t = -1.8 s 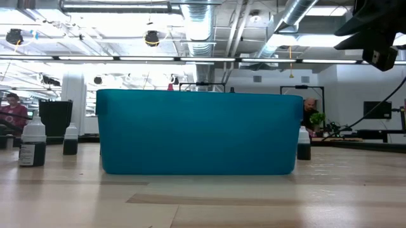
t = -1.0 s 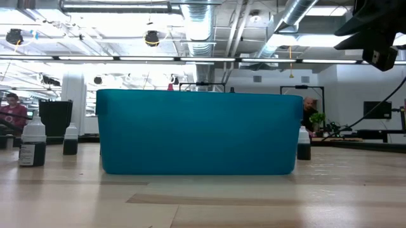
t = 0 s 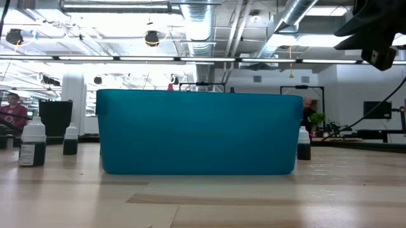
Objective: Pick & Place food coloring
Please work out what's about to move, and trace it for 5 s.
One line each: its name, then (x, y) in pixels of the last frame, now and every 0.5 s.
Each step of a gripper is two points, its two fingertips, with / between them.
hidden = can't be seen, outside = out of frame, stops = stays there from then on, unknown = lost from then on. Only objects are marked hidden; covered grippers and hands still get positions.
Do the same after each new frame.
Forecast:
large green food coloring bottle: hidden hidden hidden hidden hidden hidden (171, 1) (180, 12) (188, 31) (191, 50) (193, 63)
robot's left gripper: outside outside outside outside outside outside outside (187, 20)/(194, 9) (204, 74)/(213, 66) (203, 81)/(213, 74) (202, 82)/(212, 75)

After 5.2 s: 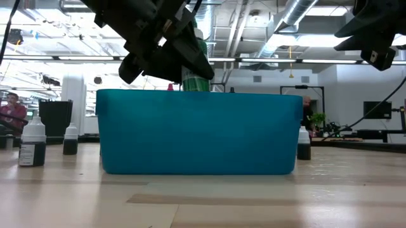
large green food coloring bottle: (194, 65) (204, 86) (202, 96) (201, 97) (200, 97) hidden hidden hidden (188, 115) stops
robot's left gripper: (203, 85)/(213, 79) (216, 111)/(228, 106) (203, 120)/(214, 118) (200, 127)/(210, 125) (199, 130)/(213, 128) (198, 131)/(213, 128) (199, 124)/(214, 120) (200, 110)/(215, 104) (202, 71)/(215, 61) (195, 10)/outside outside

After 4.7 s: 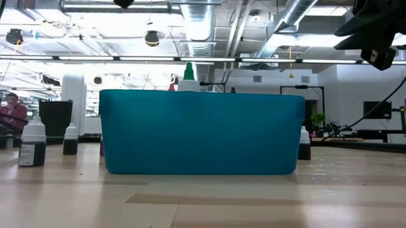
robot's left gripper: outside outside outside (7, 50)/(18, 38) (19, 73)/(27, 69) (10, 99)/(17, 103) (23, 100)/(31, 104) (35, 111)/(43, 115) (32, 118)/(42, 122) (24, 132)/(33, 137) (30, 132)/(40, 136)

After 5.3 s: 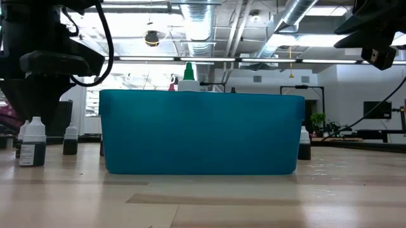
robot's left gripper: (32, 131)/(42, 136) (27, 137)/(37, 143) (16, 146)/(25, 154) (17, 149)/(25, 157) (21, 150)/(25, 155) (20, 151)/(23, 154) (23, 143)/(25, 145) (55, 88)/(58, 87) (141, 15)/(144, 8) (170, 33)/(174, 27) (199, 68)/(203, 63)

